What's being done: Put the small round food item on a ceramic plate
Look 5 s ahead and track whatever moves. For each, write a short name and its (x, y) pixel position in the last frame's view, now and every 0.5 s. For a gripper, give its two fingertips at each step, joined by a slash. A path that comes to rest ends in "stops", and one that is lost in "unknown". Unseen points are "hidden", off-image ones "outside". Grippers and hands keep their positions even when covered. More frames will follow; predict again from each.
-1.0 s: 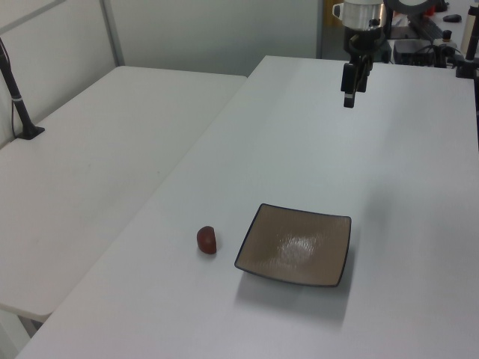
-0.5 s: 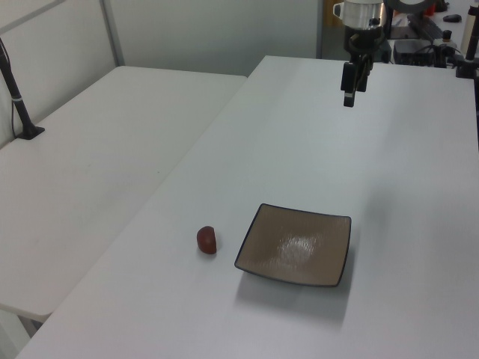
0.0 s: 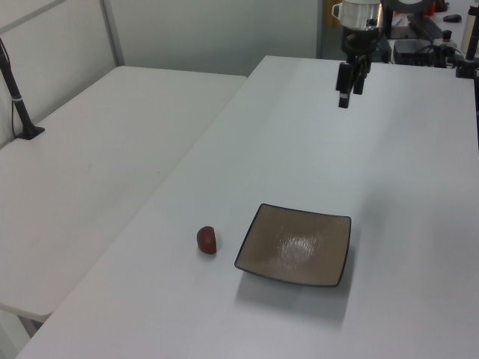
small reddish-brown food item: (207, 240) (207, 240) (207, 240) (207, 240) (207, 240) (207, 240) (207, 240) (207, 240) (204, 228) (219, 209) (256, 210)
gripper: (358, 98)/(345, 111) (320, 123)/(295, 130) (275, 151)/(245, 149) (244, 192)/(210, 182) (227, 216)/(193, 205) (223, 234)/(190, 227) (221, 247)/(192, 243) (209, 250)/(203, 249) (203, 240)/(199, 239) (218, 213)/(214, 213) (262, 216)/(258, 216)

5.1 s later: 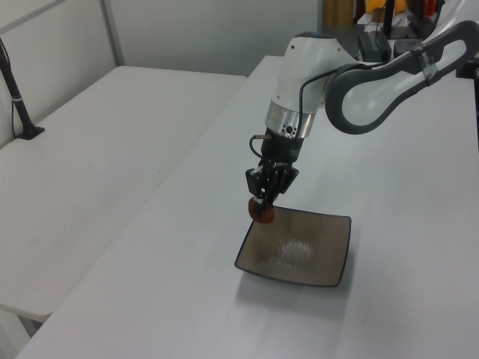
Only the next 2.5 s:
small reddish-brown food item: (261, 210) (253, 231) (289, 246) (295, 249) (302, 250) (304, 251)
gripper: (265, 217)/(259, 218) (280, 212)/(252, 219) (280, 212)/(252, 219) (313, 191)/(301, 208) (344, 128)/(337, 147) (366, 95)/(354, 111)

